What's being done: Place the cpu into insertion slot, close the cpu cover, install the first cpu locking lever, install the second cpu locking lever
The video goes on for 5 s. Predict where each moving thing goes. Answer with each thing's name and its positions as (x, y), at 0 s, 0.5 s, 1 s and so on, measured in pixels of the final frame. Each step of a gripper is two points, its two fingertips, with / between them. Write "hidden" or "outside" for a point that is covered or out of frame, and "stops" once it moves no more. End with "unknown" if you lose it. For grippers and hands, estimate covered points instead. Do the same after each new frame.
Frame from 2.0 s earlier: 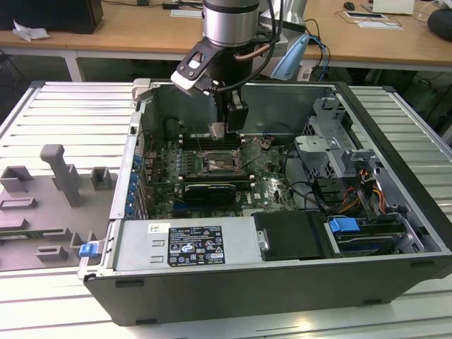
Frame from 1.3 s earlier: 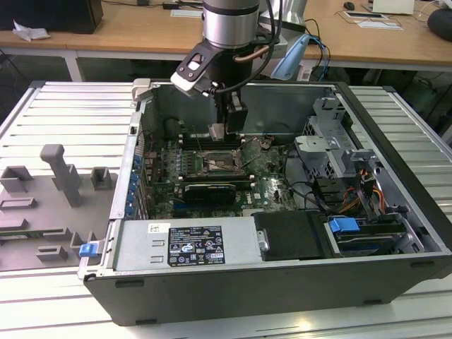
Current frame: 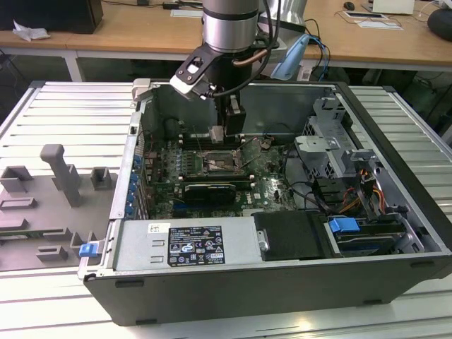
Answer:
square silver CPU chip: (222, 133) (222, 134) (222, 135) (222, 136) (222, 137) (222, 139) (222, 140) (222, 142) (222, 143) stops
gripper: (228, 144)/(223, 129) (228, 145)/(223, 130) (228, 146)/(223, 131) (228, 146)/(224, 131) (228, 147)/(224, 132) (227, 149)/(224, 134) (227, 151)/(224, 135) (227, 152)/(224, 137) (227, 154)/(224, 138) stops

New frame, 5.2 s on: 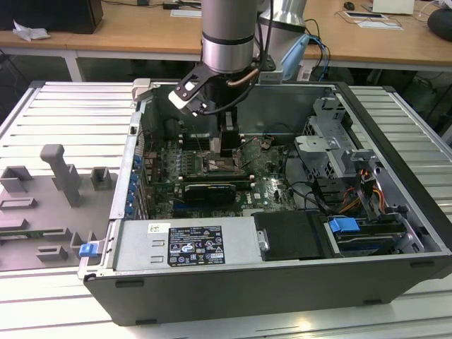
square silver CPU chip: (222, 146) (222, 148) (222, 150) (222, 152) (222, 154) (221, 156) (220, 157) stops
gripper: (226, 157)/(224, 142) (225, 161)/(224, 146) (225, 162)/(224, 147) (226, 163)/(224, 148) (225, 163)/(223, 149) (225, 166)/(222, 151) (223, 168)/(222, 153) stops

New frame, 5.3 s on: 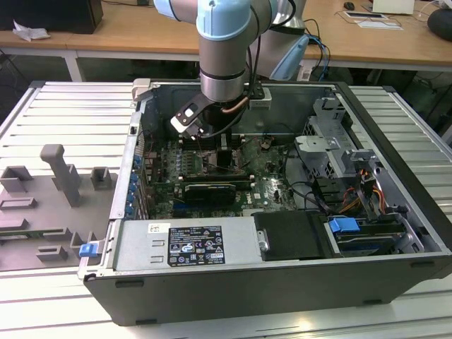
gripper: (222, 171)/(221, 156) (223, 172)/(221, 155) (222, 171)/(221, 156) (222, 171)/(221, 157) (223, 172)/(221, 155) (223, 169)/(221, 153) (222, 165)/(222, 155) (222, 161)/(222, 159) (222, 160)/(222, 158) stops

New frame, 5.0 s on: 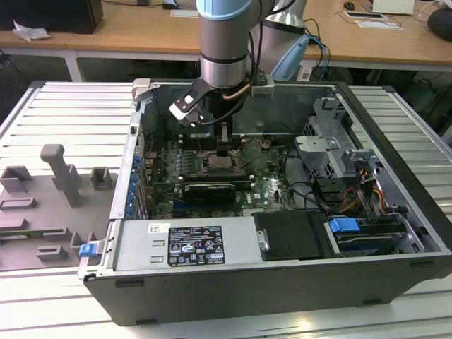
gripper: (222, 157)/(222, 155) (223, 155)/(223, 153) (228, 147)/(228, 145) (228, 145)/(228, 143) (233, 145)/(232, 143) (236, 142)/(236, 140) (243, 142)/(242, 140) (250, 142)/(250, 140) (258, 141)/(258, 141) (263, 142)/(263, 142) (268, 142)/(268, 142)

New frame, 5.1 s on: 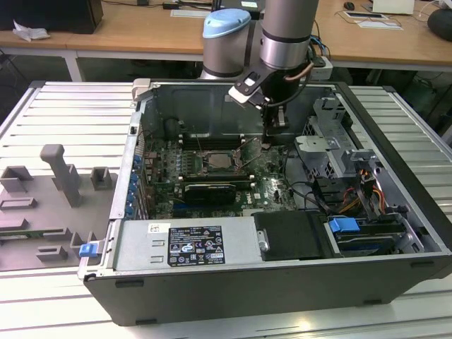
metal CPU socket cover: (248, 153) (245, 152) (242, 152) (240, 151) (239, 150) (239, 150) (238, 150) (238, 150) (238, 150) (229, 155) (220, 160)
gripper: (268, 143)/(268, 142) (267, 146)/(267, 146) (255, 146)/(255, 146) (250, 147)/(250, 147) (249, 147)/(249, 147) (248, 147)/(248, 147) (247, 147)/(247, 147) (246, 147)/(246, 147) (246, 147)/(246, 147) (243, 148)/(243, 148) (237, 149)/(237, 149)

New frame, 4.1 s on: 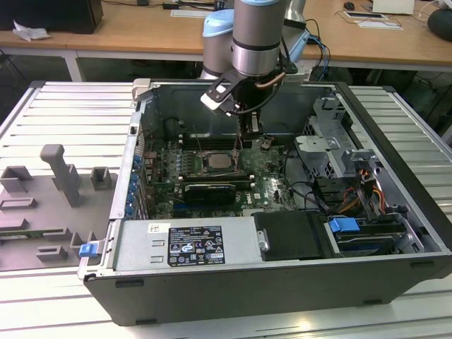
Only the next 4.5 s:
metal CPU socket cover: (238, 150) (227, 157) (220, 160) stops
gripper: (246, 147)/(246, 147) (241, 148)/(241, 148) (236, 149)/(236, 149) (230, 150)/(230, 150) (221, 155)/(221, 155) (215, 159)/(215, 158) (213, 161)/(213, 161) (213, 160)/(213, 159) (217, 159)/(217, 159) (219, 159)/(219, 159)

